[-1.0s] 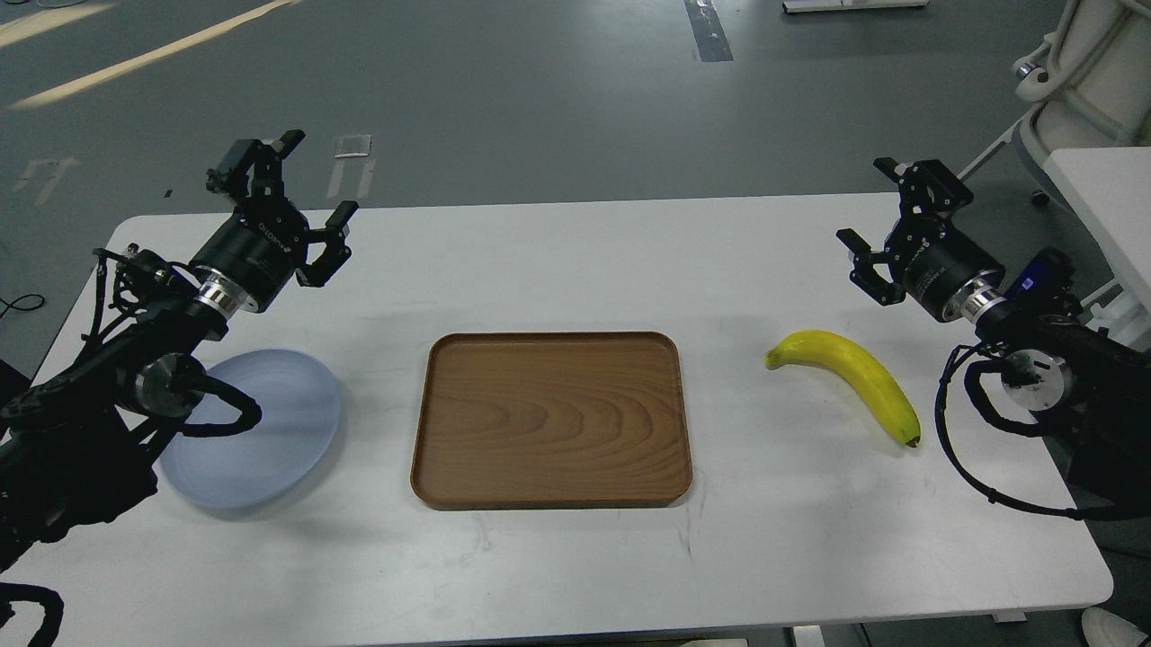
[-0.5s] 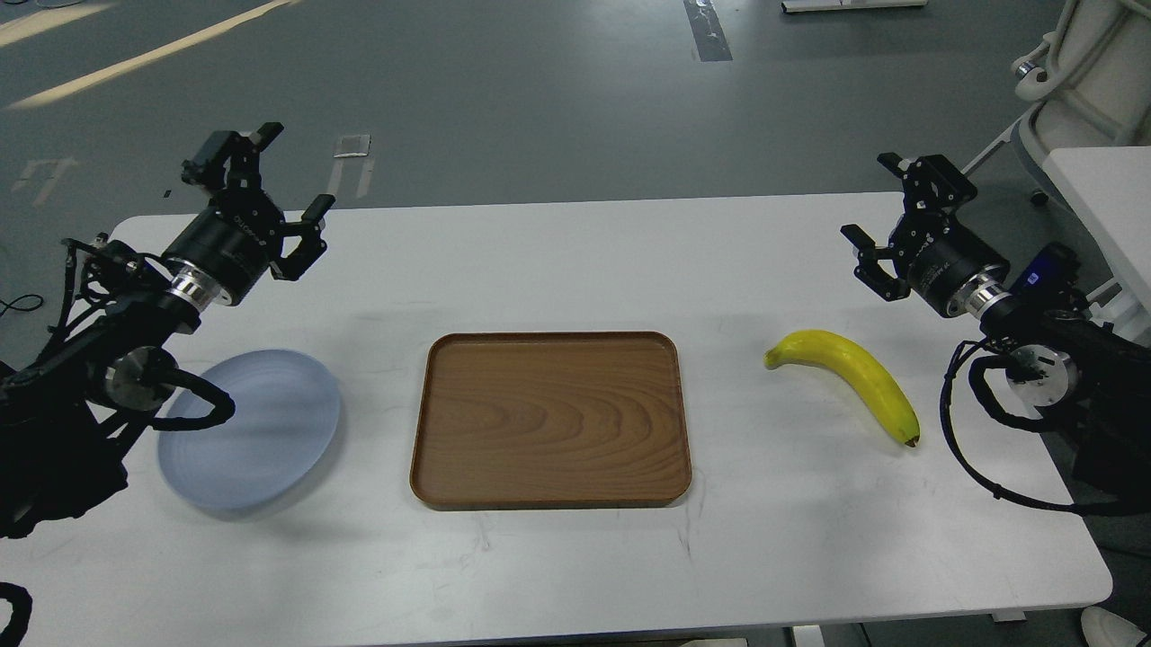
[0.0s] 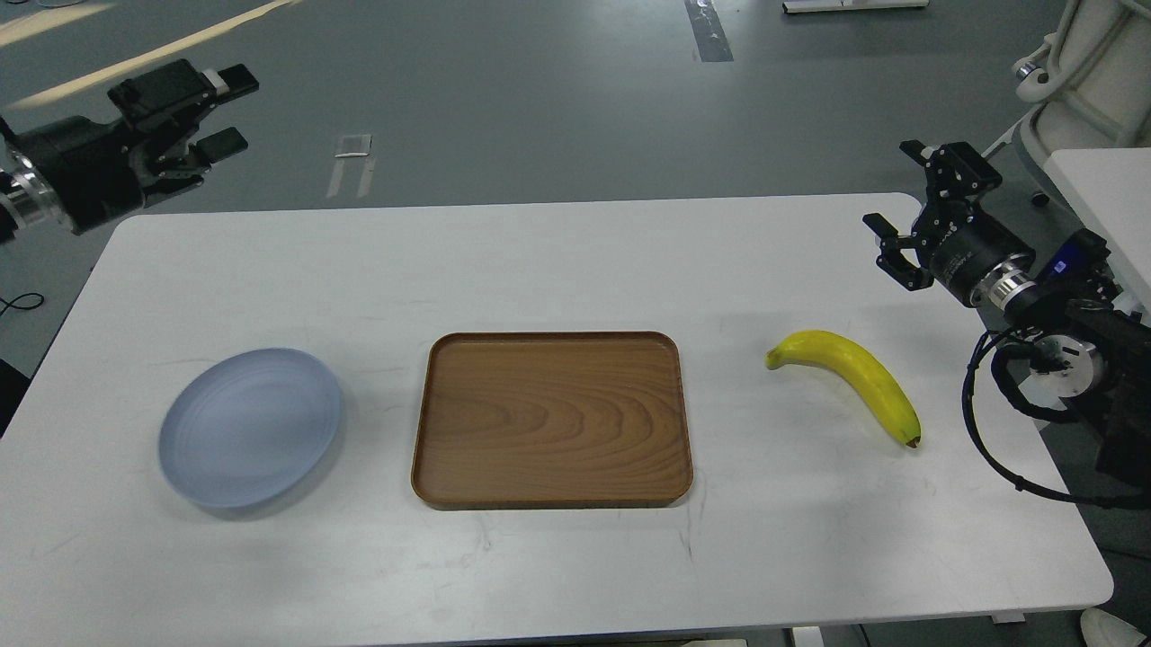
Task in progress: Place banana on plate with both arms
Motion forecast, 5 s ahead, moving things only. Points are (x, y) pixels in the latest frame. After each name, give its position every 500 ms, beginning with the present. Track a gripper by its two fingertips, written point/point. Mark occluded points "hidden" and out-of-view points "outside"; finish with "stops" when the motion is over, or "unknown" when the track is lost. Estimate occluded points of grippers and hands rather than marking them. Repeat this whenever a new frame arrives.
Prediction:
light blue plate: (250, 428) (250, 428) (250, 428) (250, 428) (262, 412) (330, 346) (524, 344) (555, 398) (559, 413) stops
robot's left gripper: (255, 78)/(244, 131) (246, 342)/(186, 327) (224, 392)/(166, 391) (205, 414)/(184, 415) (194, 412)/(194, 412) (241, 292)/(241, 292) (469, 300)/(469, 300) (497, 353)/(497, 353) (533, 366)/(483, 342) (470, 79)/(461, 146) (228, 116)/(283, 183)
robot's right gripper: (911, 143)/(873, 210) (893, 145)/(856, 212) (883, 148)/(847, 215) (880, 151)/(844, 217) (870, 154)/(834, 220) (876, 147)/(840, 214) (886, 146)/(849, 213) (904, 148)/(867, 215) (905, 149)/(868, 216) (905, 146)/(867, 213) (906, 141)/(898, 208)

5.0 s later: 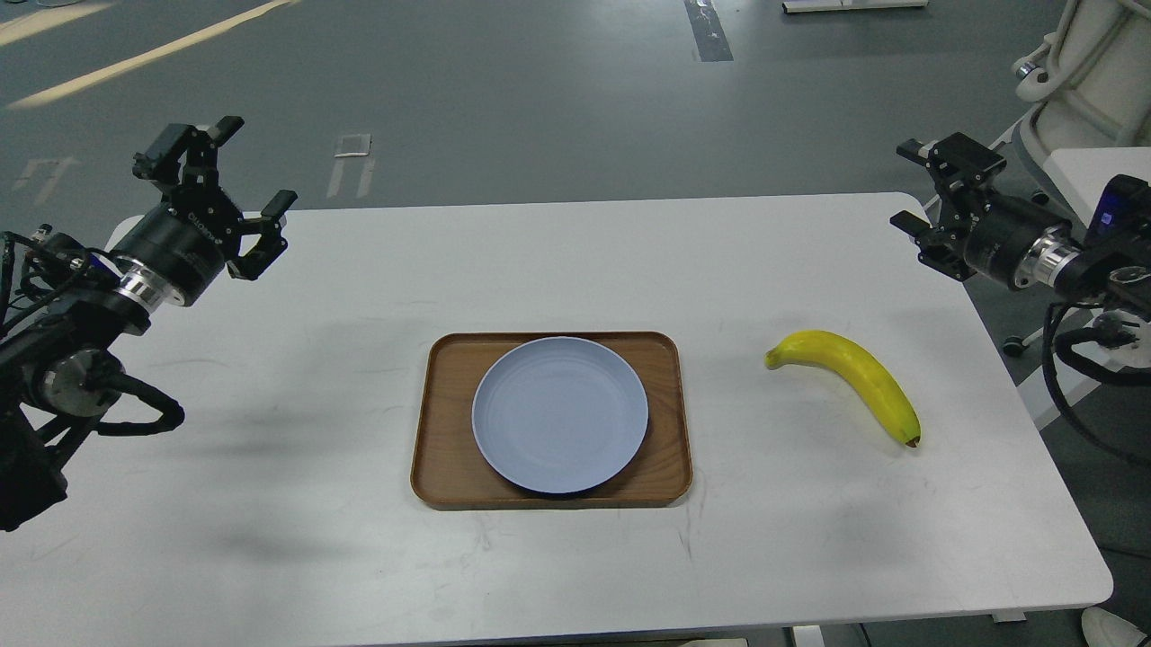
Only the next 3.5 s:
yellow banana: (852, 377) (852, 377) (852, 377) (851, 374) (740, 275) (571, 351) (572, 371) (570, 387)
robot's left gripper: (228, 115)/(283, 182) (237, 109)/(291, 177) (237, 106)/(291, 174) (237, 105)/(291, 173) (236, 103)/(291, 172) (232, 96)/(288, 165) (219, 92)/(276, 162) (218, 91)/(275, 161)
robot's right gripper: (908, 143)/(898, 210) (840, 264)/(897, 265) (842, 379)/(895, 357) (859, 372)/(859, 372) (768, 260)/(768, 260) (566, 350)/(566, 350) (572, 380)/(599, 358) (556, 333)/(607, 308)

